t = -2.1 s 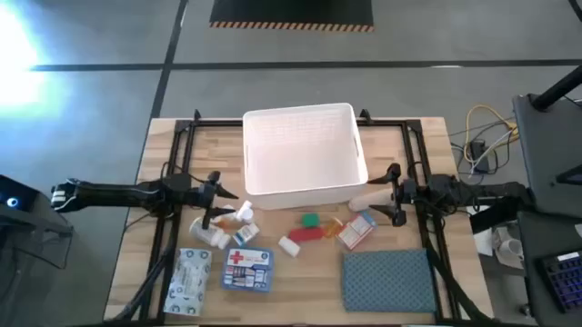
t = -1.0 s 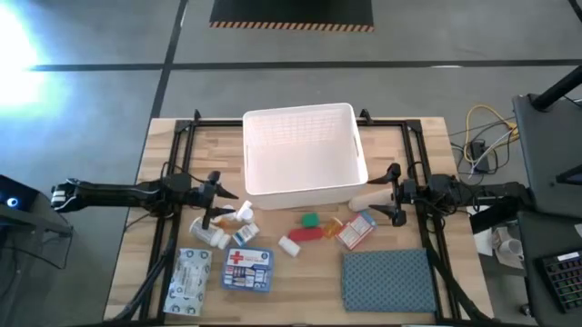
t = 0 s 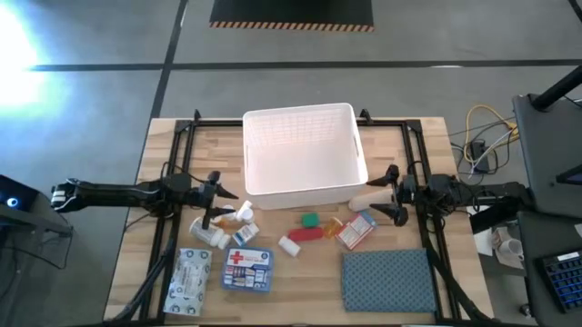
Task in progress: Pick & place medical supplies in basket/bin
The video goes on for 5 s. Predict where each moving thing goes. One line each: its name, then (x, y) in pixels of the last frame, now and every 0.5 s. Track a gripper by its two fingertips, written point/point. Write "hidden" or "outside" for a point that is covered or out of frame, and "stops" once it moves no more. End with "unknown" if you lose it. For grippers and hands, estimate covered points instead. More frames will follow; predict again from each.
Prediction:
robot's right gripper: (369, 204)/(366, 185) (372, 175)/(368, 176) (388, 159)/(380, 157) (404, 148)/(394, 145) (382, 174)/(391, 163) (388, 185)/(396, 167) (383, 205)/(387, 186) (375, 217)/(378, 198) (367, 212)/(371, 194) (370, 206)/(376, 190) (373, 207)/(375, 202)

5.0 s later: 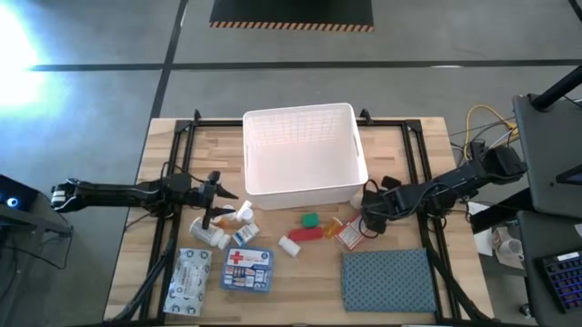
beige bandage roll: (373, 199) (369, 219) (344, 194) (316, 147) (301, 148) (292, 159) stops
robot's left gripper: (238, 201)/(236, 211) (238, 201)/(236, 211) (238, 201)/(236, 211) (238, 201)/(236, 211) (238, 200)/(236, 211) (238, 197)/(237, 207) (239, 184)/(240, 185) (225, 188)/(229, 194) (227, 208)/(231, 216) (225, 203)/(229, 213) (227, 210)/(231, 223)
robot's right gripper: (373, 207)/(375, 202) (377, 224)/(378, 219) (340, 187)/(342, 180) (315, 144)/(321, 136) (307, 145)/(317, 124) (331, 159)/(341, 137) (341, 163)/(355, 142) (340, 164)/(354, 143) (342, 163)/(355, 140) stops

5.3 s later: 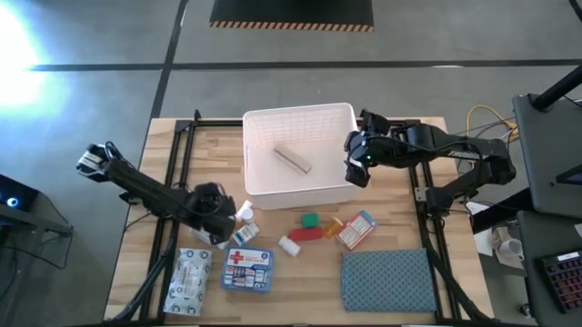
small white bottle: (229, 214) (230, 214) (230, 214) (235, 208) (254, 176) (269, 151) (267, 156) (262, 160) stops
robot's left gripper: (222, 205)/(226, 221) (229, 203)/(234, 218) (229, 204)/(234, 217) (235, 207)/(239, 216) (243, 192)/(247, 202) (264, 135)/(275, 148) (234, 184)/(244, 204) (208, 205)/(220, 221) (211, 214)/(221, 230) stops
robot's right gripper: (346, 160)/(355, 136) (346, 160)/(355, 136) (346, 160)/(355, 136) (346, 160)/(355, 136) (350, 159)/(359, 135) (360, 150)/(372, 126) (363, 151)/(376, 127) (354, 158)/(365, 134) (354, 164)/(364, 140) (357, 164)/(364, 140) (344, 163)/(353, 139)

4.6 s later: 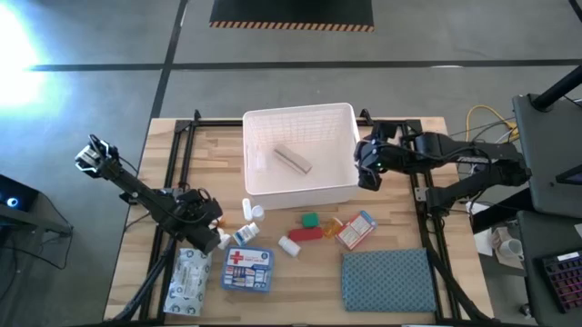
orange pill bottle with white cap: (217, 219) (217, 219) (218, 219) (218, 219) (228, 215) hidden hidden hidden (276, 171) (273, 171) (268, 170)
robot's left gripper: (209, 210)/(217, 227) (212, 209)/(220, 224) (218, 210)/(227, 224) (219, 211)/(226, 223) (228, 211)/(235, 220) (237, 162)/(246, 170) (269, 136)/(279, 143) (273, 131)/(284, 142) (278, 150)/(292, 169) (247, 199)/(259, 218) (231, 221)/(243, 239)
robot's right gripper: (356, 164)/(363, 140) (342, 162)/(351, 139) (338, 164)/(349, 142) (339, 166)/(350, 144) (340, 153)/(351, 130) (356, 131)/(370, 107) (379, 144)/(392, 121) (382, 169)/(391, 147) (381, 193)/(381, 169) (367, 235)/(360, 212) (358, 251)/(347, 229)

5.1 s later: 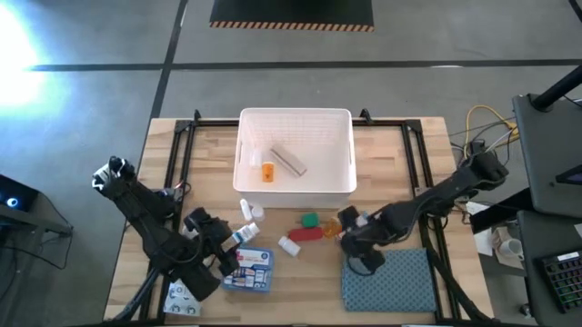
orange pill vial: (333, 227) (333, 227) hidden hidden hidden hidden (304, 167) (293, 185) stops
robot's left gripper: (229, 224)/(241, 241) (218, 238)/(229, 255) (217, 239)/(228, 257) (217, 240)/(228, 257) (217, 239)/(229, 256) (221, 237)/(233, 254) (211, 242)/(227, 251) (218, 237)/(225, 257) (201, 221)/(205, 238) (202, 221)/(202, 236) (200, 229)/(198, 243)
robot's right gripper: (352, 254)/(340, 232) (331, 248)/(324, 228) (334, 237)/(329, 224) (335, 234)/(331, 225) (317, 232)/(317, 222) (310, 136)/(316, 128) (302, 151)/(308, 134) (330, 160)/(332, 135) (345, 172)/(349, 148) (345, 178)/(349, 154) (345, 190)/(351, 166)

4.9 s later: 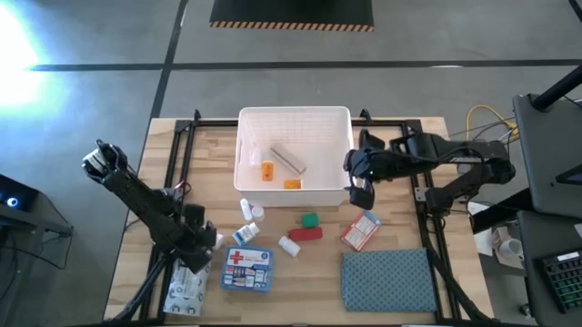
large white medicine bottle: (203, 233) (204, 233) (214, 230) (220, 230) (226, 231) (225, 229) (221, 227) (219, 225) (224, 217) (237, 201) (256, 139)
robot's left gripper: (201, 229)/(199, 243) (200, 225)/(199, 239) (210, 222)/(213, 235) (213, 223)/(217, 236) (224, 218)/(226, 226) (213, 208)/(221, 217) (214, 221)/(228, 230) (207, 223)/(221, 232) (204, 221)/(215, 230) (226, 209)/(237, 219) (259, 129)/(273, 139)
robot's right gripper: (345, 188)/(351, 164) (341, 192)/(347, 169) (340, 192)/(347, 169) (340, 192)/(347, 168) (339, 186)/(346, 162) (342, 183)/(349, 160) (344, 184)/(351, 160) (343, 184)/(351, 160) (342, 184)/(350, 160) (342, 183)/(350, 159) (341, 178)/(347, 153)

